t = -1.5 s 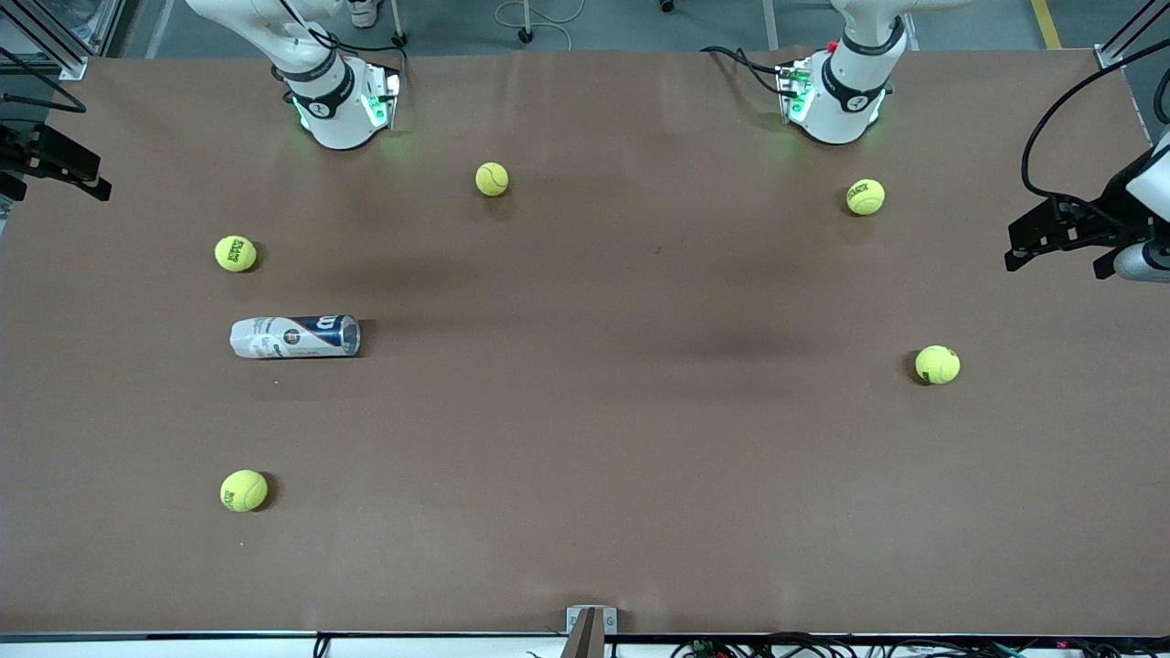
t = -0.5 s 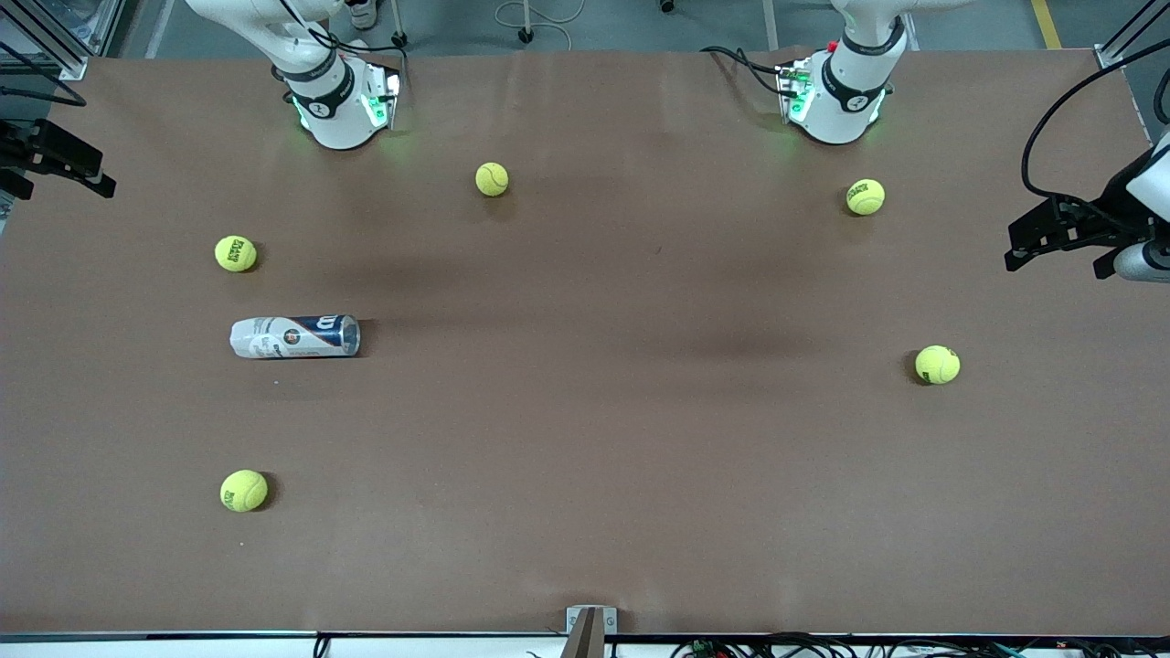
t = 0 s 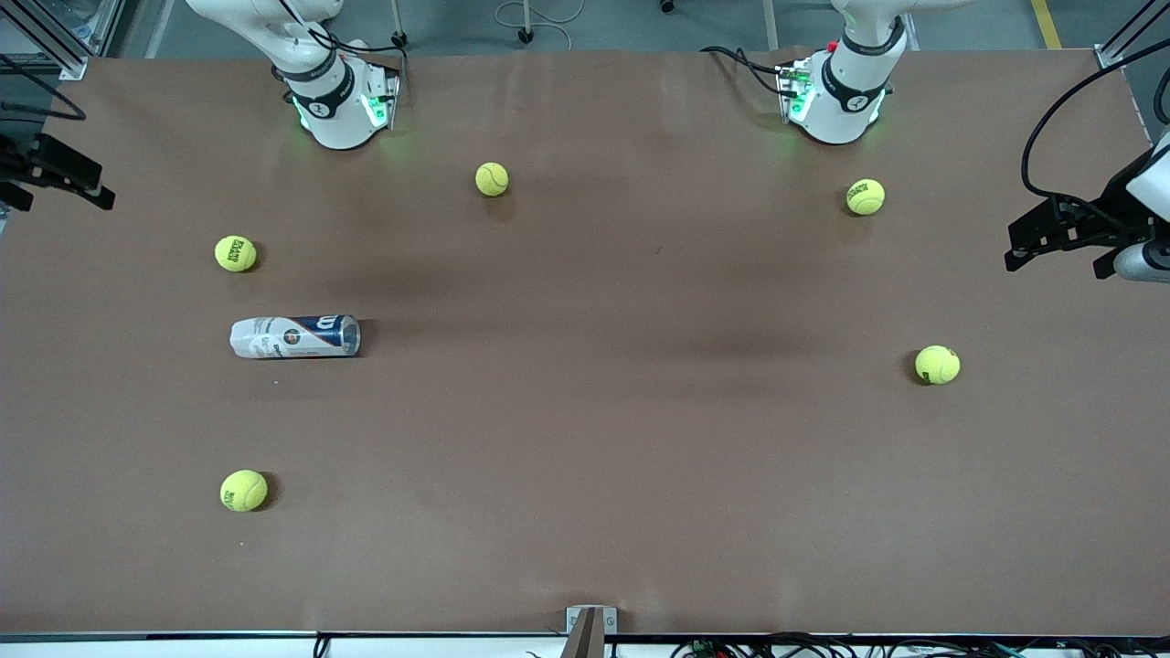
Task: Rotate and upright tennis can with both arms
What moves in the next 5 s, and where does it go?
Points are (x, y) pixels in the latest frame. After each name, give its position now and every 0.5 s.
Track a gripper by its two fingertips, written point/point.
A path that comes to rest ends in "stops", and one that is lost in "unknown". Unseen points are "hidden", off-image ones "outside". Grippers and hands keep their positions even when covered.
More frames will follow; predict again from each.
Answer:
robot's right gripper: (35, 206)/(111, 205) (94, 272)/(163, 271) (193, 291)/(264, 301) (217, 297)/(268, 332) (238, 288)/(261, 342) (225, 289)/(244, 344) (192, 284)/(192, 339) (218, 304)/(210, 354) (239, 316)/(233, 363) (261, 320)/(254, 366) (266, 320)/(259, 365)

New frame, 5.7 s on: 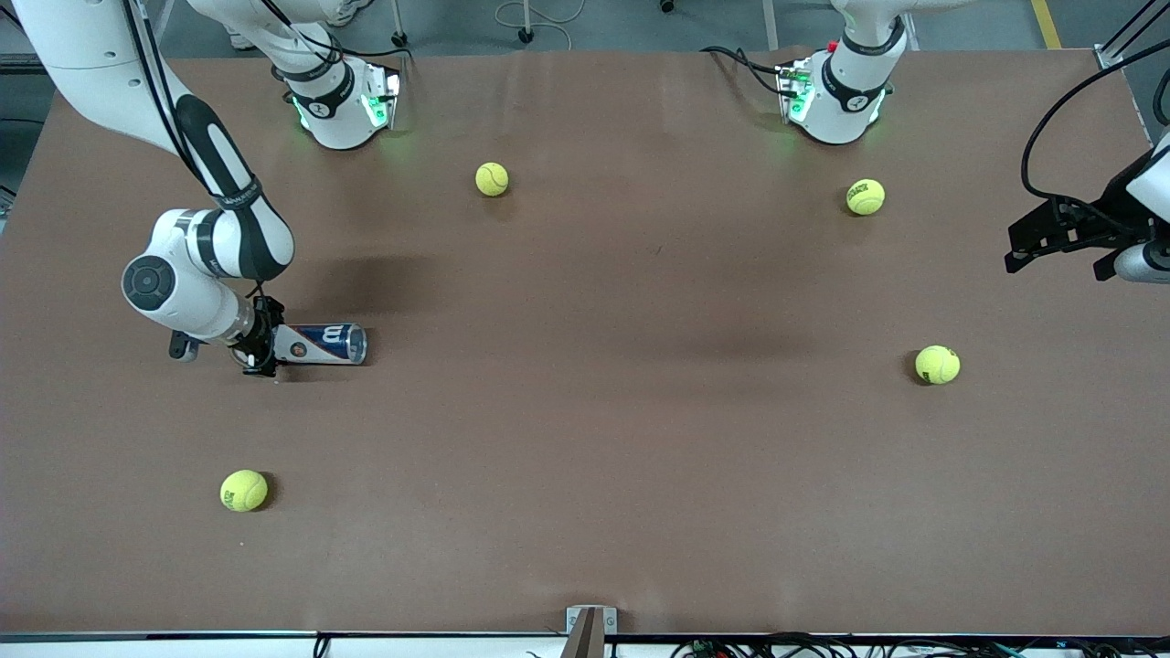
white and blue tennis can: (303, 344) (337, 338) (402, 331) (474, 329) (545, 328) (614, 327) (645, 328) stops
robot's left gripper: (1011, 267)/(1094, 274) (1011, 266)/(1093, 273) (1011, 266)/(1093, 273) (1011, 266)/(1094, 273) (1012, 266)/(1094, 273) (1012, 266)/(1095, 273) (1012, 266)/(1095, 273) (1012, 266)/(1095, 273) (1012, 266)/(1094, 273) (988, 270)/(1065, 278) (901, 277)/(964, 287)
robot's right gripper: (284, 333)/(280, 362) (305, 327)/(303, 357) (371, 326)/(374, 357) (460, 318)/(465, 349) (538, 314)/(543, 346) (585, 323)/(591, 354) (615, 326)/(623, 355) (619, 328)/(627, 358) (613, 328)/(622, 364) (611, 324)/(622, 366) (614, 314)/(626, 357)

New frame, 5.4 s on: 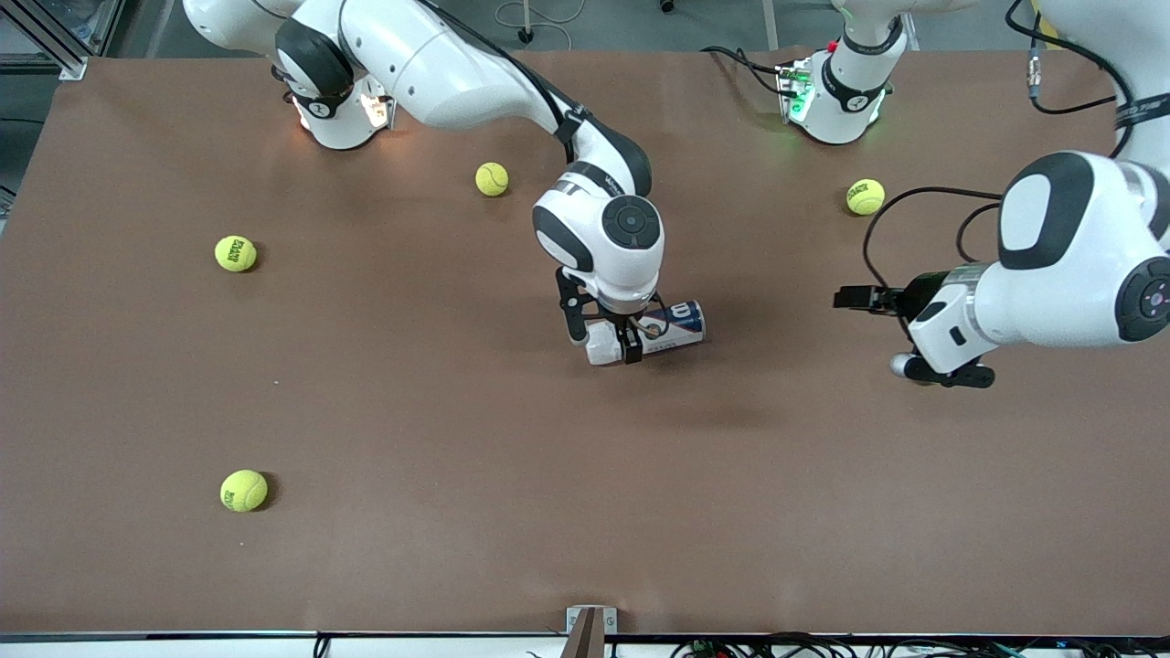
white and blue tennis can: (645, 333) (645, 333) (645, 333) (645, 333) (645, 333) (642, 335) (647, 347) (665, 350) (679, 333) (647, 321) (610, 311)
robot's left gripper: (837, 301)/(889, 309) (776, 325)/(812, 323) (706, 336)/(730, 330) (690, 333)/(712, 329) (681, 330)/(697, 327) (675, 330)/(679, 330) (680, 347)/(681, 347) (693, 346)/(694, 346) (698, 332)/(701, 331) (638, 312)/(642, 311) (587, 302)/(591, 301)
robot's right gripper: (613, 309)/(626, 354) (549, 315)/(575, 361) (395, 289)/(442, 323) (261, 299)/(323, 312) (152, 302)/(219, 300) (119, 298)/(188, 296) (124, 284)/(192, 285) (80, 287)/(154, 285) (25, 267)/(105, 266) (47, 250)/(125, 247) (55, 244)/(133, 240)

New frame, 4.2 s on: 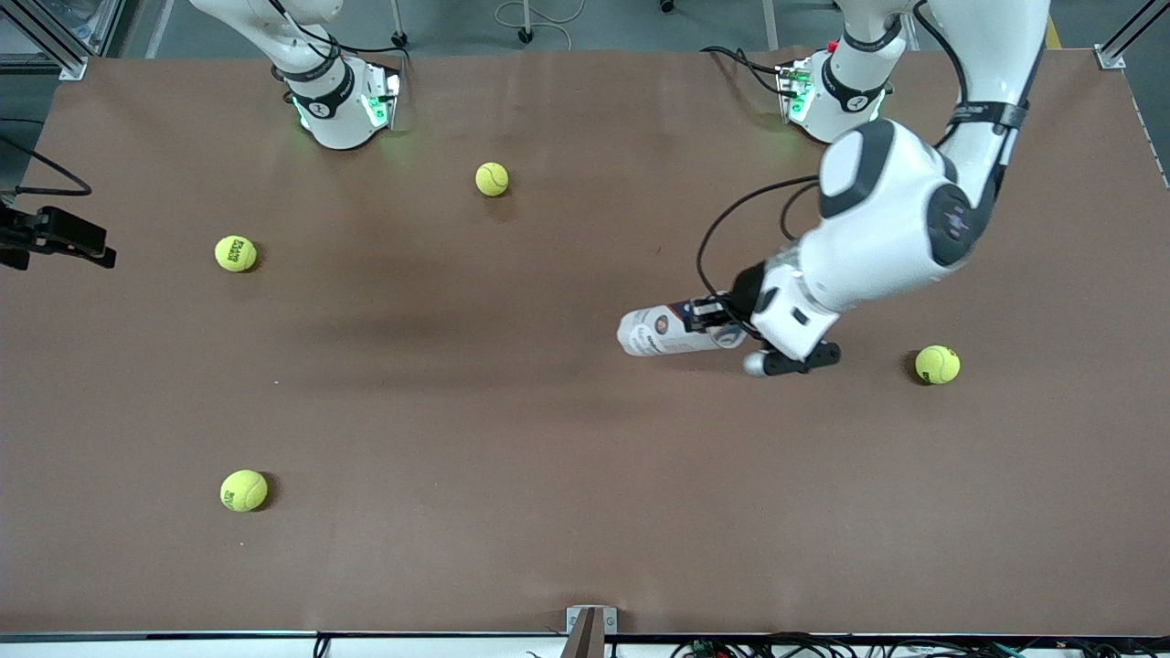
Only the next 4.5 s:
white and blue tennis can: (682, 327) (629, 317) (606, 308) stops
robot's left gripper: (683, 325)/(686, 324) (615, 308)/(618, 307) (582, 300)/(586, 299) (577, 301)/(583, 299) (557, 308)/(597, 298) (546, 299)/(602, 286) (653, 335)/(719, 319) (820, 340)/(892, 328) (952, 312)/(1030, 308) (1008, 305)/(1090, 305)
robot's right gripper: (32, 261)/(111, 260) (48, 249)/(126, 246) (53, 245)/(132, 239) (33, 236)/(113, 227) (35, 214)/(116, 206) (23, 191)/(105, 183) (26, 190)/(107, 181) stops

